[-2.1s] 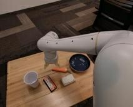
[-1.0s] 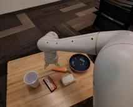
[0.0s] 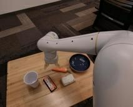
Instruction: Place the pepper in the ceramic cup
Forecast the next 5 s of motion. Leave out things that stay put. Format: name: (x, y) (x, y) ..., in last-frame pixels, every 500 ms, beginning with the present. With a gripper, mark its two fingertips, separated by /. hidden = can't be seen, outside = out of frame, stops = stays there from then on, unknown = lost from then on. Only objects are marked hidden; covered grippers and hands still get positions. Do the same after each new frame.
robot's right gripper: (47, 70)/(59, 69) (46, 70)/(59, 69) (47, 70)/(60, 68) (51, 71)/(63, 65) (57, 71)/(66, 61) (59, 71)/(67, 61) (60, 71)/(66, 61) (62, 72)/(64, 60) (62, 72)/(62, 61) (61, 72)/(61, 62) (61, 73)/(61, 63)

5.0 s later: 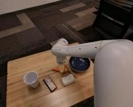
orange pepper: (61, 70) (61, 70) (61, 70) (60, 68) (56, 64) (48, 63) (48, 63) (41, 66) (39, 68) (37, 70) (35, 71)
robot's right gripper: (61, 73)/(61, 63) (61, 74)/(61, 64) (62, 75)/(62, 65) (63, 70)/(63, 69) (58, 64)/(58, 64) (52, 64)/(52, 63) (52, 63)/(51, 63) (44, 65)/(44, 64) (44, 69)/(43, 68) (41, 69)/(40, 68) (40, 69)/(39, 68)

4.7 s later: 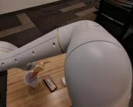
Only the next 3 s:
orange pepper: (37, 71) (34, 71) (33, 72) (33, 74) (32, 75) stops
robot's right gripper: (41, 69)/(40, 68) (38, 69)/(37, 68) (36, 71)/(35, 70) (36, 71)/(36, 70) (35, 71)/(34, 70) (37, 73)/(32, 69) (39, 76)/(29, 67)

